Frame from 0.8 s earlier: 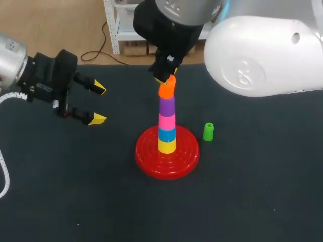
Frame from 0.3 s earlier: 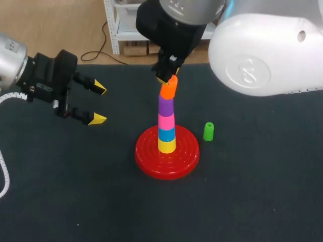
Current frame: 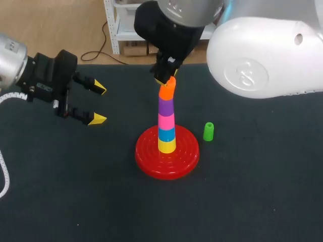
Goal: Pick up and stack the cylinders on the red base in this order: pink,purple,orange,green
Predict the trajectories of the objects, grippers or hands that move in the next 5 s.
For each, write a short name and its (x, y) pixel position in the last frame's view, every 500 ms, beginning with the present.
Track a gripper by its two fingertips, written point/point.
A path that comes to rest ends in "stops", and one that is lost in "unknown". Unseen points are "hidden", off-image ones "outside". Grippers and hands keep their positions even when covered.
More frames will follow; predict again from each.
robot's right gripper: (164, 83)/(170, 76) (159, 84)/(165, 77) (154, 82)/(160, 75) (158, 80)/(165, 73) (165, 85)/(171, 79) (160, 84)/(175, 69) (189, 81)/(211, 59) (210, 107)/(233, 87) (212, 128)/(233, 109) (207, 133)/(227, 114) (199, 130)/(218, 115)

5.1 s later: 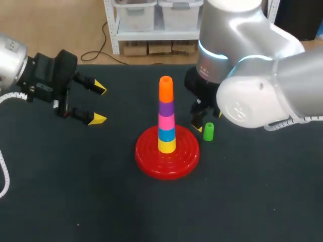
green cylinder: (208, 132) (208, 132) (208, 132) (209, 130) (208, 119) (201, 97) (194, 74) (183, 65) (172, 71) stops
robot's right gripper: (199, 129)/(216, 116) (204, 127)/(214, 120) (205, 130)/(213, 123) (206, 129)/(212, 125) (207, 116)/(213, 112) (203, 89)/(209, 85) (193, 70)/(200, 64) (183, 57)/(190, 51) (170, 65)/(176, 59) (167, 67)/(173, 61) (169, 69)/(176, 63)

